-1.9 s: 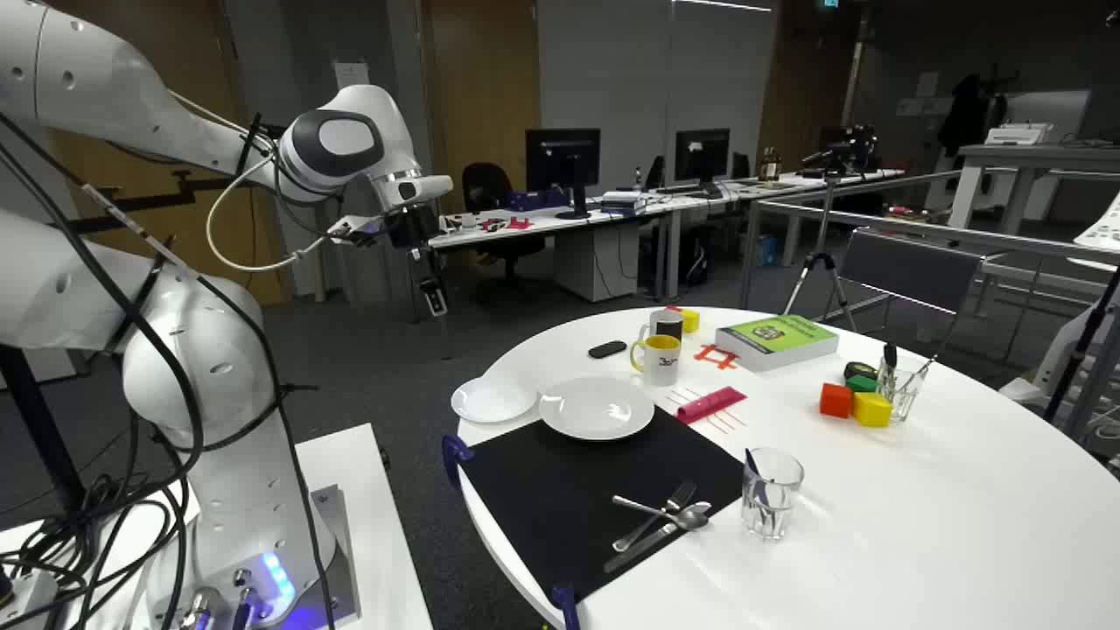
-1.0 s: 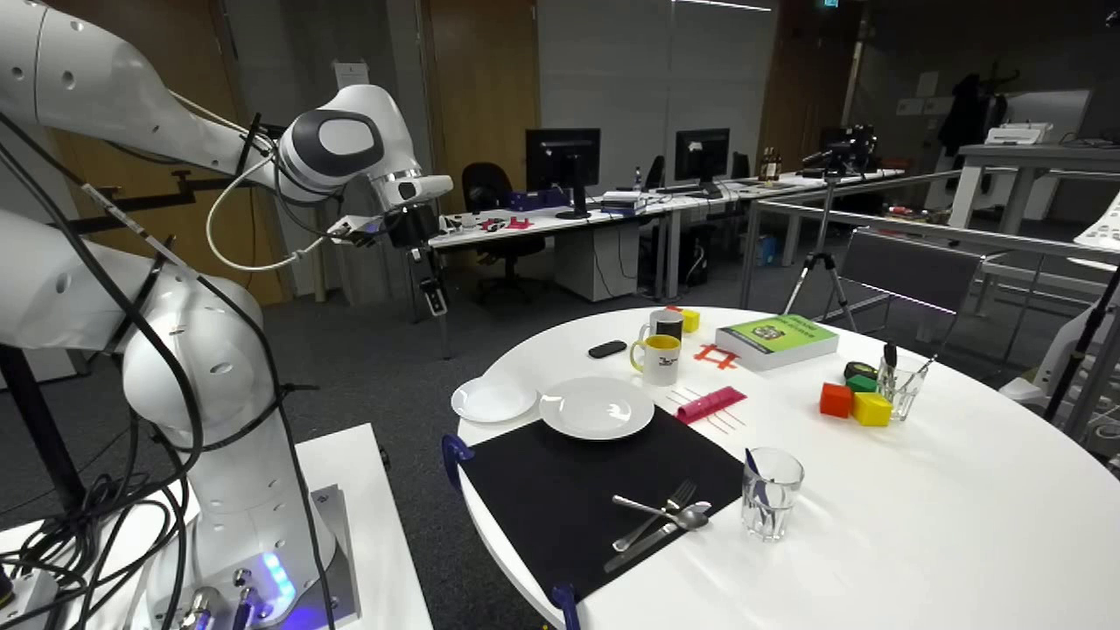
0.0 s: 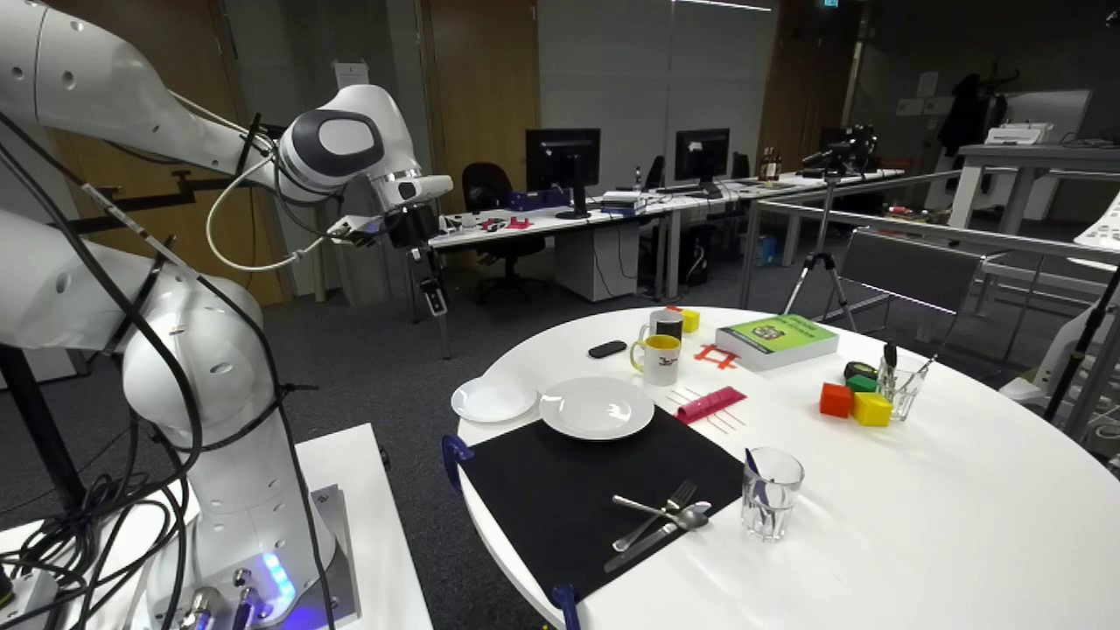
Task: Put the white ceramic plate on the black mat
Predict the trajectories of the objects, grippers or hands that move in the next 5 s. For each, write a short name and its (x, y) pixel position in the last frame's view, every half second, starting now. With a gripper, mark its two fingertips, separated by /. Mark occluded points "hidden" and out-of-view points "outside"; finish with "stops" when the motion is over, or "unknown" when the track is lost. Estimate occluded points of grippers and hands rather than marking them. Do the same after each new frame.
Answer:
gripper: (444, 313)/(448, 306) (444, 313)/(448, 306) (444, 313)/(448, 306) (444, 313)/(448, 306) (444, 313)/(448, 306) (444, 312)/(448, 306) (464, 314)/(468, 305) (529, 314)/(530, 294) (570, 341)/(562, 316) (596, 360)/(578, 334) (599, 351)/(577, 326)

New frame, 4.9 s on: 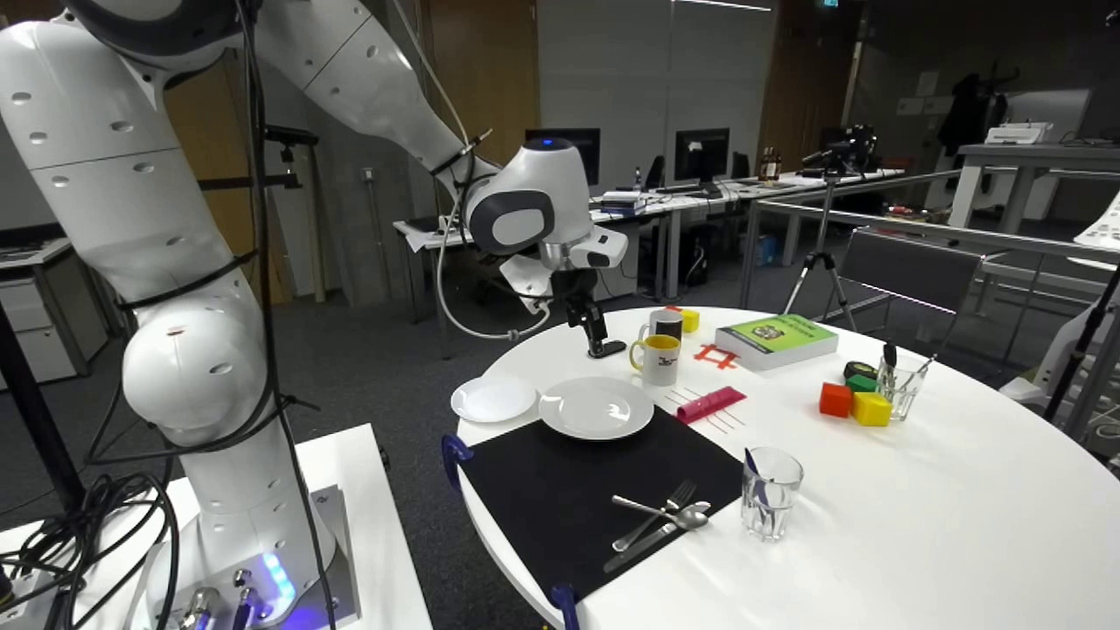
gripper: (599, 352)/(577, 327) (599, 351)/(577, 326) (605, 351)/(581, 322) (629, 376)/(602, 342) (653, 396)/(628, 361) (657, 406)/(632, 372) (658, 411)/(631, 378) (655, 419)/(627, 385) (660, 427)/(632, 392) (661, 424)/(634, 390) (652, 418)/(626, 384)

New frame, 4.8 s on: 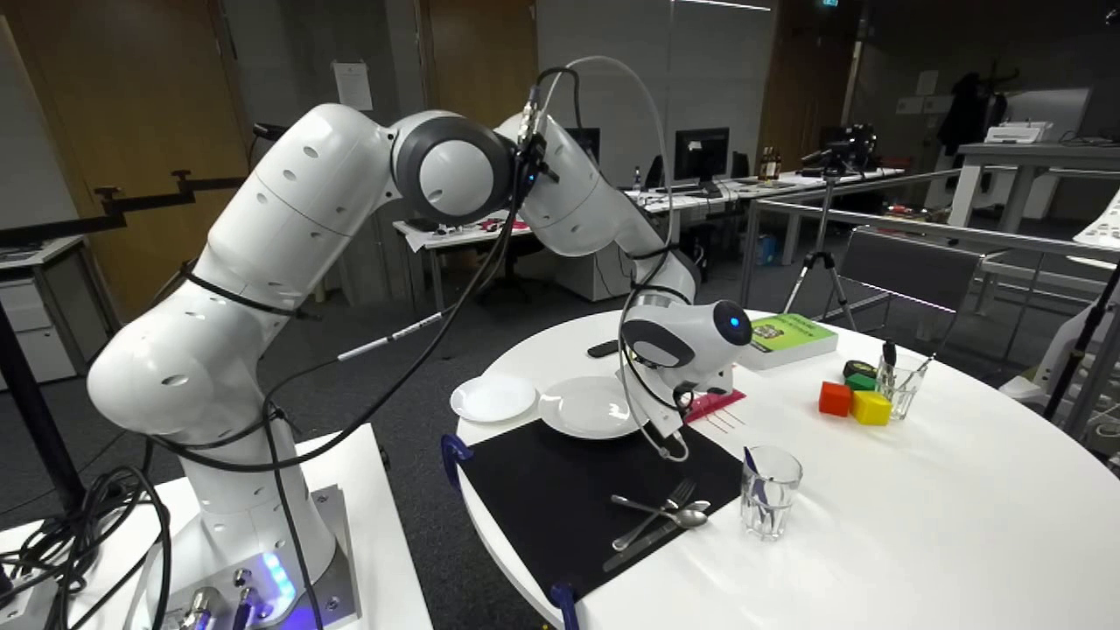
large white ceramic plate: (597, 408) (597, 408) (597, 408) (597, 406) (598, 401) (600, 397) (600, 390) (600, 380) (600, 370) (592, 362) (583, 375)
gripper: (657, 420)/(631, 386) (649, 421)/(623, 387) (647, 427)/(618, 395) (642, 426)/(626, 410) (637, 419)/(630, 412) (640, 407)/(636, 402) (645, 391)/(642, 388) (644, 382)/(642, 379) (644, 372)/(643, 370) (635, 354)/(634, 352) (622, 370)/(620, 368)

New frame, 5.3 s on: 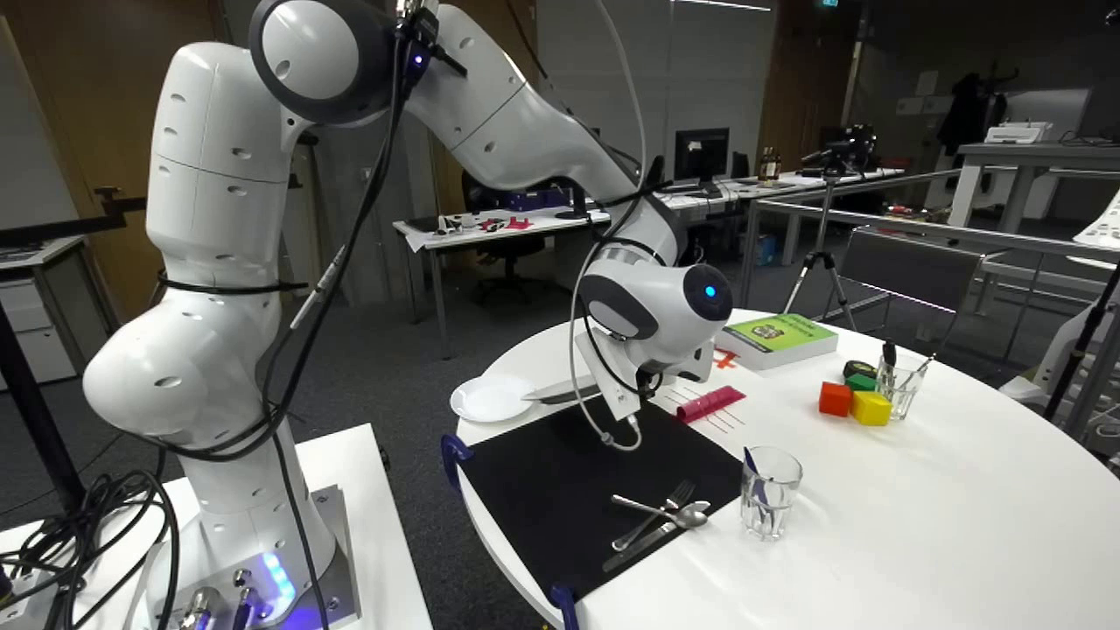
large white ceramic plate: (577, 385) (574, 408) (574, 423) (574, 426) (574, 429) (574, 431) stops
gripper: (615, 383)/(613, 381) (612, 410)/(610, 408) (613, 423)/(611, 421) (613, 430)/(612, 427) (614, 434)/(613, 431) (614, 436)/(613, 433) (614, 440)/(613, 437) (613, 448)/(612, 445) (615, 454)/(614, 451) stops

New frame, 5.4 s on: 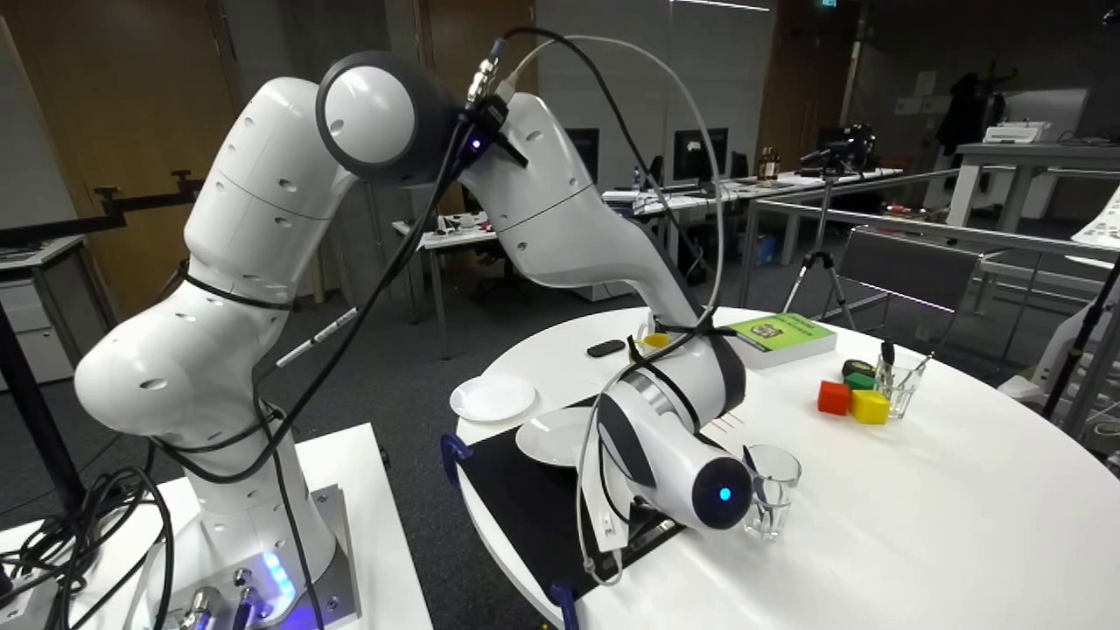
gripper: (612, 461)/(612, 458) (612, 462)/(611, 459) (611, 483)/(605, 462) (614, 482)/(599, 437) (613, 487)/(597, 439) (629, 506)/(607, 456) (644, 492)/(616, 444) (648, 464)/(616, 419) (651, 434)/(619, 391) (641, 391)/(612, 352) (628, 359)/(599, 330)

